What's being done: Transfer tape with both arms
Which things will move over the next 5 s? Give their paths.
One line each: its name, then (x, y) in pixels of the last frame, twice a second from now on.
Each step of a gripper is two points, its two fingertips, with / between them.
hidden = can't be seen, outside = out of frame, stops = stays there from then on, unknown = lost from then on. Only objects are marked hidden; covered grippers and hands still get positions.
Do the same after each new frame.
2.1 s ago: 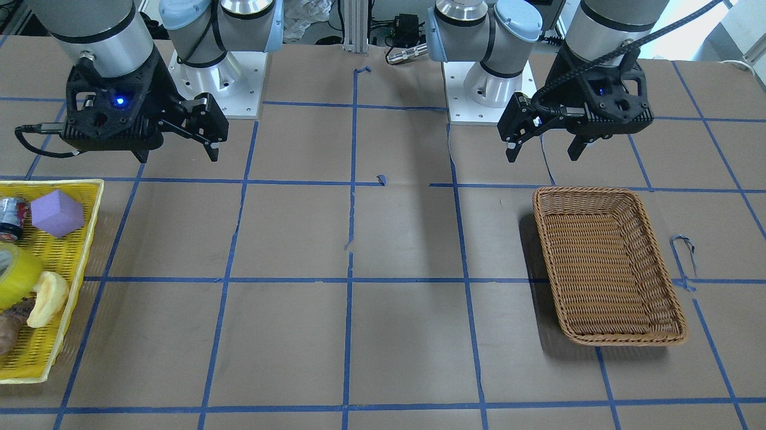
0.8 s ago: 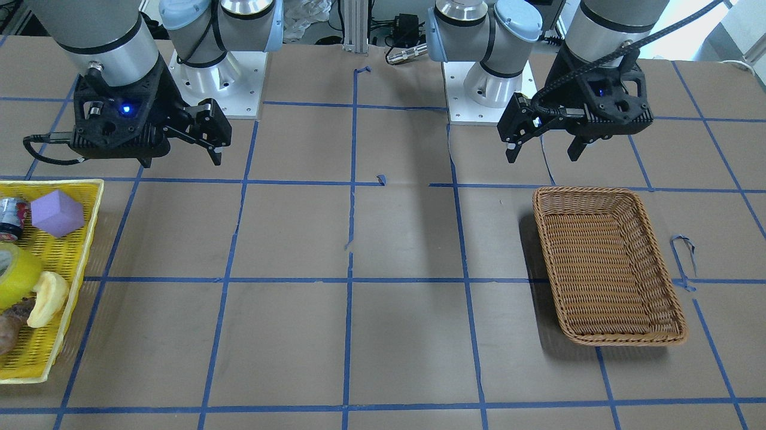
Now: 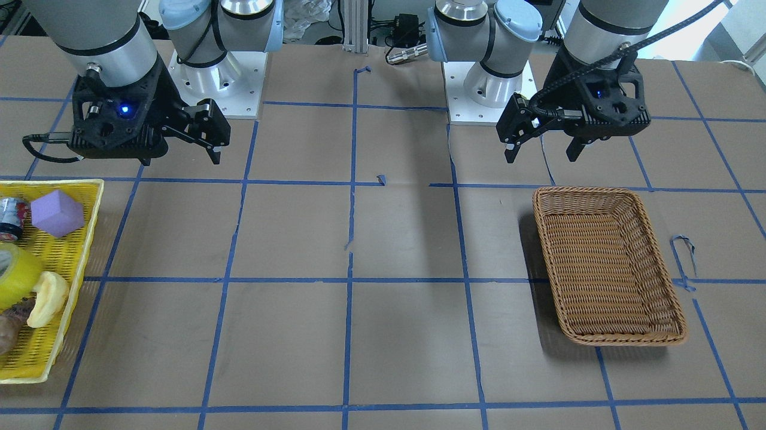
yellow tape roll: (8, 275) (8, 275) (8, 275) (8, 275) (8, 275) (8, 275) (6, 264) (5, 254) (67, 255) (184, 272) (273, 314)
robot's right gripper: (213, 159)/(150, 160) (189, 171)/(126, 170) (88, 202)/(30, 193) (30, 238)/outside (16, 257)/outside (32, 273)/outside (31, 277)/(13, 275) (15, 263)/(5, 262) (72, 249)/(61, 248) (234, 269)/(222, 267) (321, 319)/(309, 318)

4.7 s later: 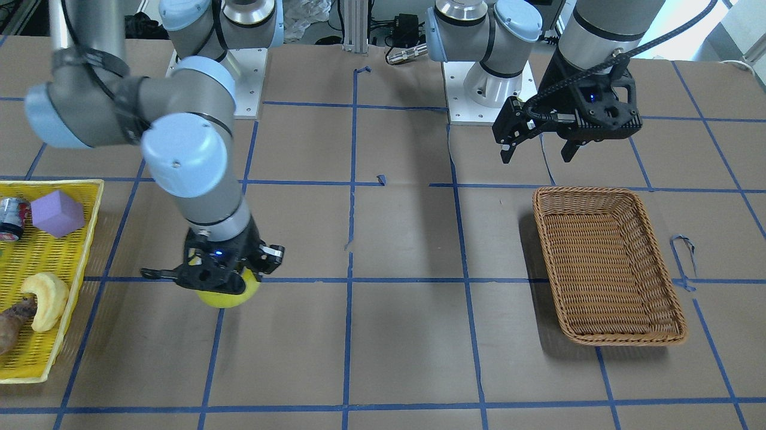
yellow tape roll: (227, 282) (305, 333) (345, 339) (348, 340) (349, 340) (349, 340) (347, 335) (344, 330) (343, 330) (344, 334) (356, 338)
robot's left gripper: (560, 159)/(504, 161) (561, 160)/(506, 162) (561, 160)/(506, 162) (561, 160)/(506, 162) (555, 189)/(503, 193) (508, 280)/(463, 292) (430, 328)/(387, 346) (400, 333)/(361, 351) (383, 324)/(347, 339) (382, 321)/(347, 334) (381, 329)/(371, 332)
robot's right gripper: (284, 291)/(272, 290) (340, 332)/(329, 331) (376, 339)/(365, 338) (384, 337)/(358, 335) (371, 319)/(319, 316) (276, 261)/(221, 256) (251, 186)/(193, 184) (250, 178)/(194, 177) (230, 180)/(173, 176) stops

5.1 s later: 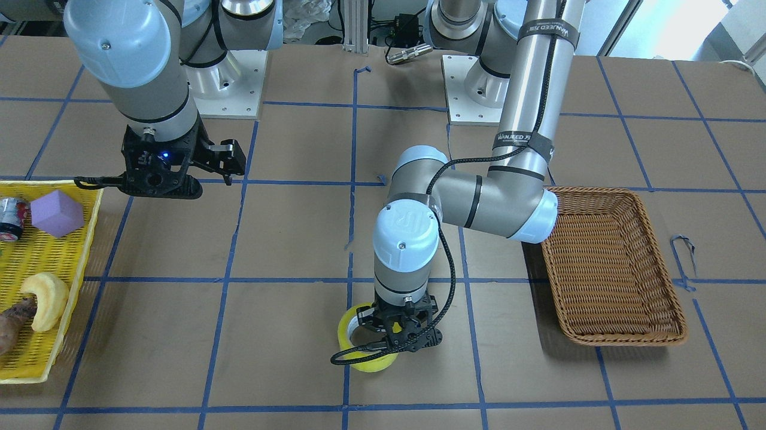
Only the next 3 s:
yellow tape roll: (369, 338) (447, 318) (525, 297) (603, 277) stops
robot's left gripper: (397, 330)/(386, 333) (509, 316)/(497, 317) (624, 280)/(612, 279) (641, 274)/(630, 273) (655, 273)/(614, 267) (651, 240)/(592, 233) (577, 190)/(513, 188)
robot's right gripper: (225, 180)/(167, 176) (231, 176)/(172, 173) (239, 164)/(178, 167) (216, 156)/(152, 159) stops

